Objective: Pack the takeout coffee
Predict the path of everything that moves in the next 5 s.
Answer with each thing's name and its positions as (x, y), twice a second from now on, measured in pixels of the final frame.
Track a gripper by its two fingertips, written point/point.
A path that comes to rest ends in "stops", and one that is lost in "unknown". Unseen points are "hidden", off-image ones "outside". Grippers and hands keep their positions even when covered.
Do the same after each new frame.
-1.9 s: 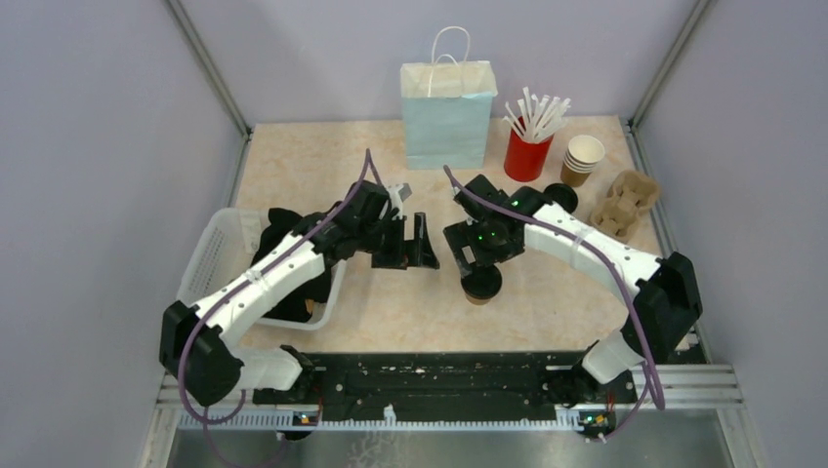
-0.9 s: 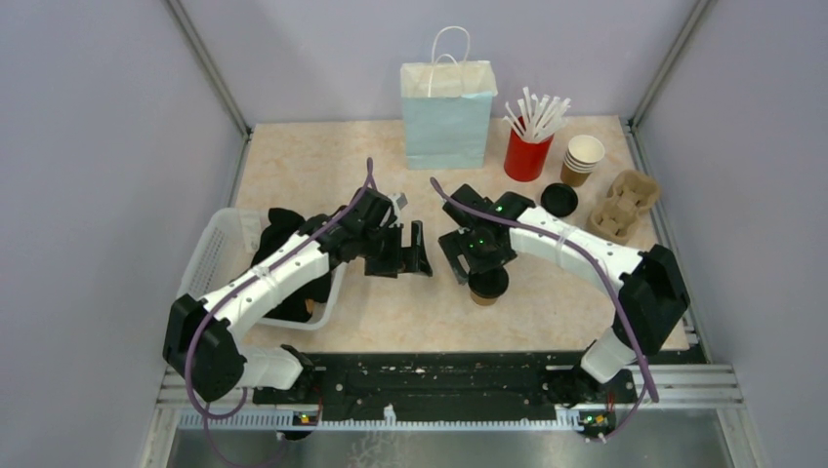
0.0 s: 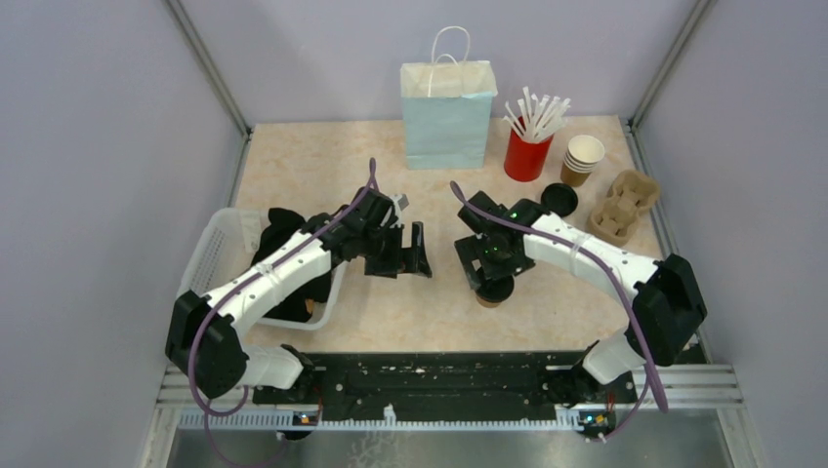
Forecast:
brown coffee cup with black lid: (494, 287) (494, 287) (534, 273) (596, 266) stops
robot's left gripper: (398, 276)/(430, 274) (398, 276)/(430, 274) (400, 274)/(432, 273) (402, 260)/(432, 260) (404, 259)/(434, 258) (409, 249)/(438, 251) (411, 243)/(439, 245) stops
robot's right gripper: (478, 286)/(514, 273) (477, 285)/(512, 273) (519, 266)/(555, 266) (581, 254)/(620, 265) (583, 236)/(626, 248) (596, 148)/(620, 162) (599, 144)/(610, 150) (601, 151)/(605, 153) (603, 149)/(604, 149) (604, 140)/(605, 141) (610, 156)/(611, 157)

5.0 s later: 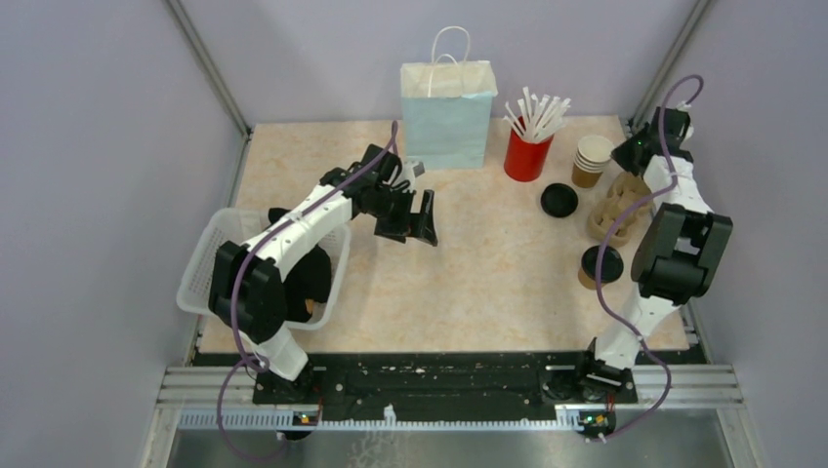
stack of paper cups: (591, 162) (594, 153) (588, 163) (579, 164) (576, 147) (572, 127) (570, 121) (573, 126) (577, 130) (595, 140) (578, 159)
open brown paper cup: (593, 155) (595, 146) (586, 157) (573, 160) (569, 145) (566, 127) (564, 122) (568, 125) (573, 128) (594, 136) (581, 156)
robot's right gripper: (611, 156)/(612, 156) (614, 144)/(615, 144) (612, 149)/(612, 149) (612, 156)/(613, 156) (566, 136)/(588, 152) (565, 137)/(586, 152) (564, 98)/(592, 110) (550, 117)/(575, 125) (580, 128)/(581, 129) (596, 140)/(597, 141) (584, 175)/(584, 176)

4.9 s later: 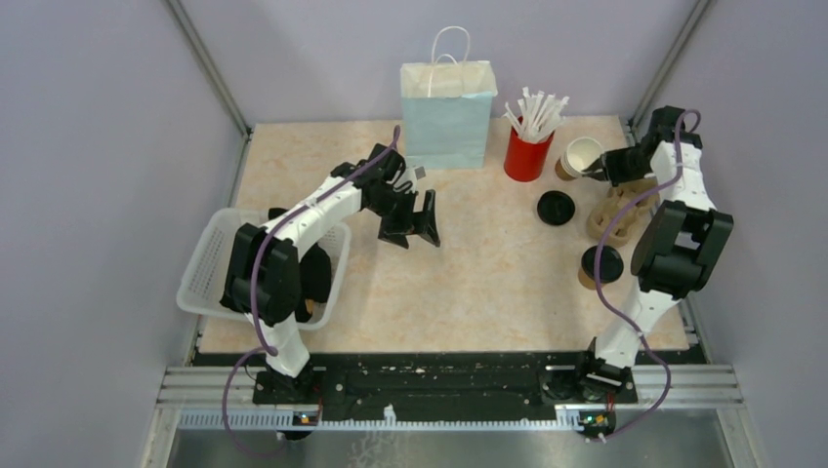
robot's right gripper: (584, 175)/(584, 176) (585, 173)/(585, 174) (587, 164)/(591, 182) (584, 166)/(598, 179) (591, 157)/(604, 164) (592, 163)/(601, 167) (594, 163)/(602, 166) (598, 164)/(599, 165) (599, 164)/(600, 165) (601, 155)/(601, 155) (593, 161)/(593, 162)

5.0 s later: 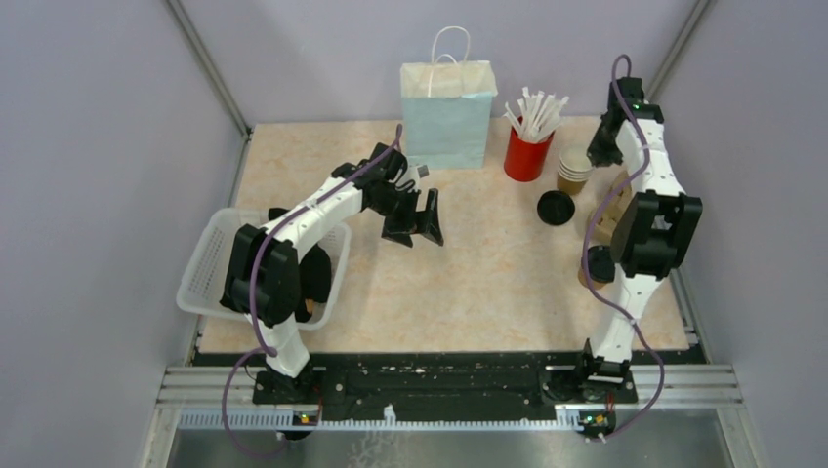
stack of paper cups: (573, 172) (573, 170) (572, 168) (565, 168) (560, 168) (556, 170) stops
open brown paper cup: (574, 165) (576, 164) (576, 163) (569, 162) (563, 162) (559, 164) stops
robot's left gripper: (414, 245)/(442, 243) (415, 243)/(443, 241) (441, 226)/(465, 219) (498, 202)/(518, 191) (520, 195)/(540, 183) (528, 182)/(546, 167) (527, 184)/(544, 169) (522, 192)/(541, 178) stops
robot's right gripper: (595, 164)/(596, 165) (600, 170)/(601, 170) (593, 167)/(594, 167) (584, 161)/(585, 162) (582, 163)/(583, 163) (574, 169)/(575, 169) (572, 169)/(577, 170) (573, 158)/(581, 161) (573, 167)/(575, 168) stops

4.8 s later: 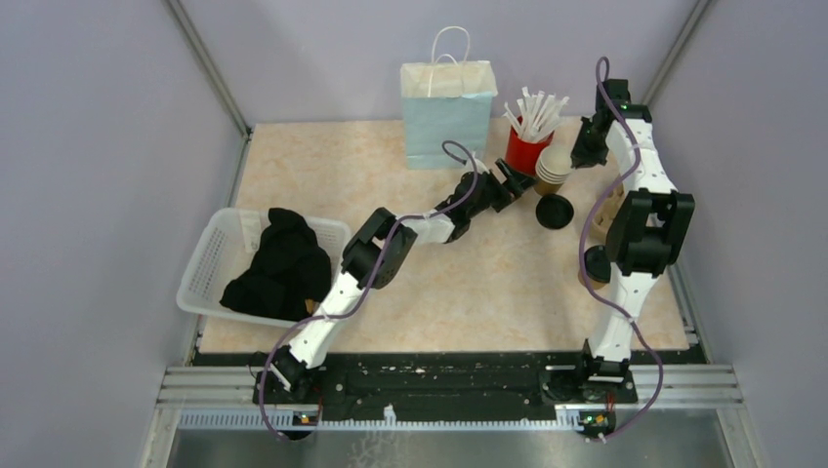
open brown paper cup: (554, 164) (552, 165) (552, 165) (552, 165) (552, 165) (552, 164) (553, 162) (554, 162) (554, 159) (561, 150) (570, 145)
robot's left gripper: (519, 192)/(536, 179) (530, 171)/(545, 157) (519, 187)/(533, 173) (525, 176)/(537, 163) (525, 177)/(537, 163) (526, 176)/(537, 164) (524, 175)/(536, 164) (522, 173)/(536, 163) (519, 171)/(536, 163) (520, 179)/(540, 172) (515, 189)/(539, 183)
robot's right gripper: (573, 167)/(574, 167) (572, 167)/(572, 167) (571, 167)/(572, 167) (571, 167)/(572, 167) (571, 167)/(572, 167) (571, 167)/(571, 167) (569, 166)/(570, 166) (570, 165)/(570, 166) (570, 162)/(570, 162) (576, 151)/(577, 152) (587, 153)/(587, 154)

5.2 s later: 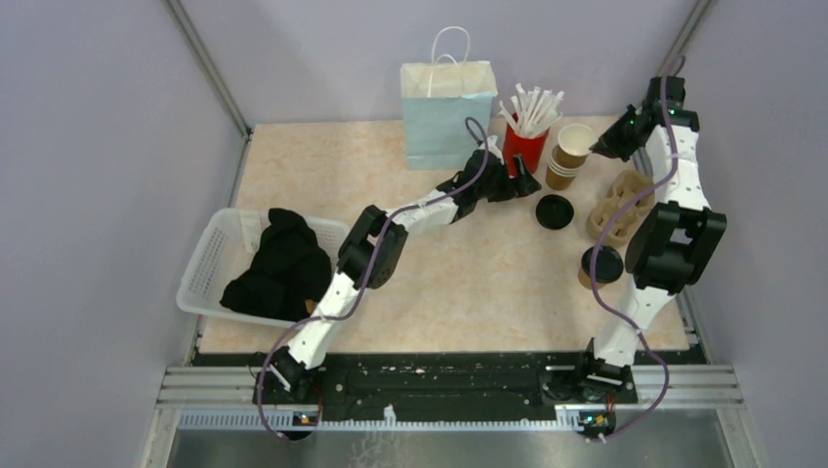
open brown paper cup: (574, 145) (572, 153) (499, 246) (489, 270) stops
robot's left gripper: (514, 190)/(539, 185) (476, 175)/(503, 172) (408, 239)/(437, 238) (412, 241)/(441, 240) (418, 225)/(447, 233) (413, 219)/(442, 230) stops
robot's right gripper: (593, 150)/(593, 150) (600, 145)/(600, 145) (514, 251)/(515, 251) (502, 259)/(516, 261) (534, 207)/(549, 209) (535, 206)/(542, 207) (540, 204)/(543, 205) (538, 207)/(541, 208) (538, 210)/(539, 210) (543, 205)/(543, 205) (549, 200)/(550, 200)

